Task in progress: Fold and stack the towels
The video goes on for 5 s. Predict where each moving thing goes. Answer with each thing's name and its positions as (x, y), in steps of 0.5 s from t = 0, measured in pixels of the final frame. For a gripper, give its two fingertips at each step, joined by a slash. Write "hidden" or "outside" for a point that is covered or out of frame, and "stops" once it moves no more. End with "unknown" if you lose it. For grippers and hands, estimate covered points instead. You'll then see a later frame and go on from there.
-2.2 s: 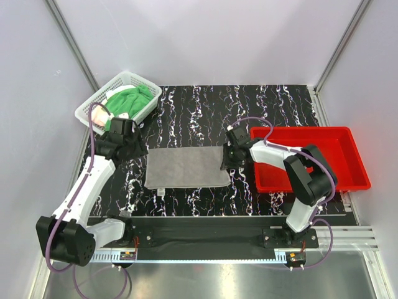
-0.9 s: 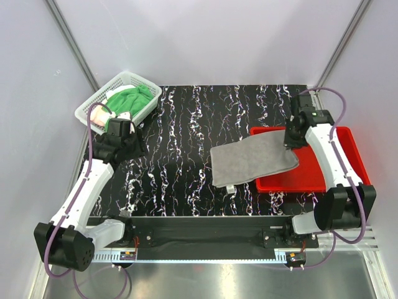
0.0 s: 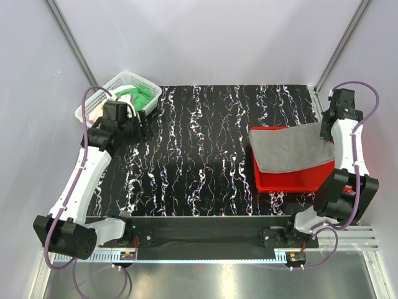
gray towel: (293, 148) (299, 151) (305, 155) stops
green towel: (127, 106) (127, 106) (127, 106) (127, 106) (127, 106) (127, 106) (127, 106) (127, 106) (127, 104) (127, 93) (153, 119)
robot's left gripper: (138, 137)/(153, 134) (140, 132)/(156, 128) (141, 130)/(157, 126) (147, 136)/(162, 133) (147, 134)/(162, 131) (145, 135)/(161, 131) (129, 126)/(146, 120) (111, 106)/(126, 103) (122, 105)/(122, 105) (127, 67)/(127, 67) (202, 167)/(202, 167)
robot's right gripper: (330, 140)/(330, 140) (334, 140)/(336, 140) (324, 132)/(341, 135) (305, 156)/(308, 157) (292, 163)/(293, 163) (283, 161)/(284, 161) (284, 126)/(301, 138) (254, 105)/(271, 112) (247, 104)/(264, 110) (248, 103)/(265, 109) (248, 114)/(265, 120)

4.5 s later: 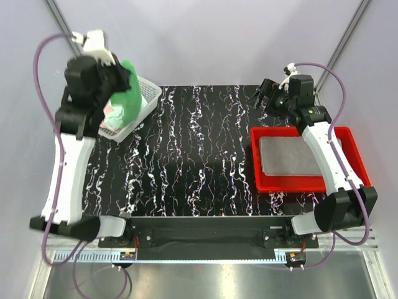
green towel: (127, 92) (155, 121) (183, 149) (206, 173) (206, 173) (206, 172) (202, 172) (198, 169) (202, 161) (205, 153) (202, 153)
robot's left gripper: (131, 71)/(131, 71) (205, 168)/(205, 168) (198, 153)/(208, 154) (150, 169)/(160, 163) (158, 164)/(166, 158) (164, 159)/(164, 159) (154, 146)/(154, 146) (148, 167)/(148, 167) (155, 152)/(155, 152) (169, 131)/(169, 131) (165, 146)/(165, 146)
robot's right gripper: (248, 103)/(265, 109) (248, 114)/(265, 120) (241, 124)/(257, 127) (202, 145)/(209, 144) (198, 146)/(205, 145) (197, 145)/(205, 144) (194, 146)/(204, 143) (186, 154)/(194, 152) (181, 159)/(187, 159) (200, 150)/(200, 150) (204, 155)/(208, 154)

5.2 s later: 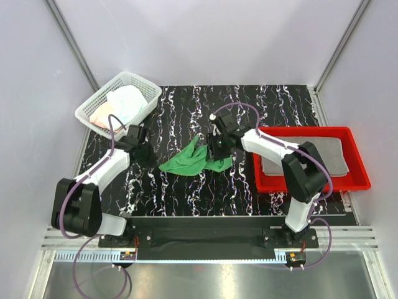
green towel: (197, 159) (197, 159) (197, 159) (197, 159) (197, 158) (203, 126) (206, 138) (207, 159) (207, 145) (207, 140) (207, 146)
robot's left gripper: (159, 164)/(159, 164) (158, 169)/(158, 169) (159, 168)/(159, 168) (159, 167)/(159, 167) (159, 163)/(159, 163) (151, 100)/(151, 100) (141, 111)/(141, 111) (151, 103)/(151, 103) (170, 90)/(170, 90) (173, 87)/(173, 87) (170, 99)/(170, 99)
robot's right gripper: (207, 160)/(214, 159) (192, 139)/(200, 138) (183, 143)/(189, 141) (175, 151)/(180, 146) (185, 143)/(185, 143) (233, 82)/(233, 82) (254, 108)/(254, 108) (240, 94)/(240, 94) (232, 96)/(232, 96) (229, 88)/(229, 88) (234, 101)/(234, 101)

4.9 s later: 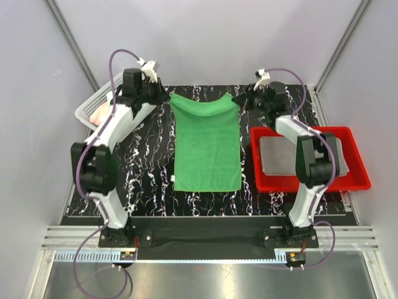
green towel: (207, 144) (208, 159) stops
robot's left gripper: (170, 98)/(170, 98) (175, 153)/(176, 153) (171, 141)/(178, 140) (176, 148)/(183, 148) (178, 149)/(181, 149) (180, 150)/(180, 150) (170, 141)/(176, 142) (173, 147)/(178, 148) (179, 148)/(179, 148) (181, 153)/(181, 153) (175, 165)/(175, 165)
robot's right gripper: (233, 99)/(233, 99) (227, 153)/(228, 153) (226, 141)/(231, 141) (212, 160)/(216, 158) (217, 165)/(220, 163) (219, 162)/(219, 162) (221, 158)/(221, 158) (221, 158)/(221, 158) (228, 155)/(228, 155) (242, 160)/(242, 160) (240, 170)/(240, 170)

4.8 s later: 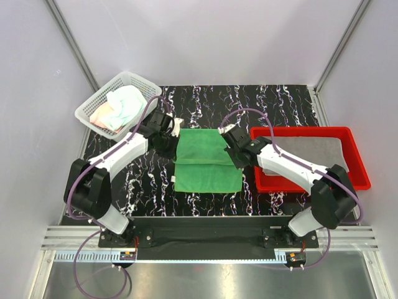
green towel: (208, 161) (208, 162) (208, 164) (205, 158) (202, 151) (197, 146) stops
robot's left gripper: (176, 159)/(176, 159) (174, 172)/(177, 172) (175, 141)/(181, 141) (176, 134)/(181, 134) (173, 123)/(173, 123) (161, 123)/(168, 122) (158, 155)/(165, 153) (162, 158)/(168, 155) (164, 158)/(167, 157) stops
robot's right gripper: (241, 163)/(241, 163) (239, 179)/(241, 178) (233, 161)/(236, 160) (228, 148)/(231, 147) (219, 135)/(224, 134) (221, 126)/(227, 126) (229, 152)/(231, 153) (226, 156)/(228, 158) (227, 158)/(229, 160) (227, 158)/(230, 160) (226, 154)/(228, 156)

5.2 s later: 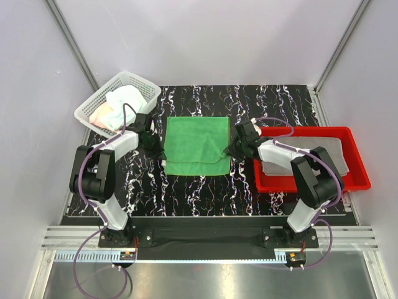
green towel: (197, 146) (197, 146) (197, 146) (197, 146) (197, 146) (197, 146) (197, 146) (198, 147) (198, 149) (199, 152) (200, 158)
robot's left gripper: (165, 158)/(165, 158) (165, 158)/(165, 158) (165, 158)/(165, 158) (164, 158)/(166, 157) (159, 159)/(164, 157) (162, 159)/(164, 158) (164, 157)/(164, 157) (165, 153)/(165, 153) (165, 153)/(165, 153) (166, 144)/(166, 144) (168, 174)/(168, 174)
robot's right gripper: (225, 151)/(227, 153) (226, 153)/(230, 156) (227, 158)/(229, 160) (227, 158)/(228, 158) (227, 158)/(227, 158) (227, 158)/(227, 158) (229, 155)/(229, 155) (230, 153)/(230, 153) (230, 150)/(230, 150) (228, 144)/(228, 144) (234, 162)/(234, 162)

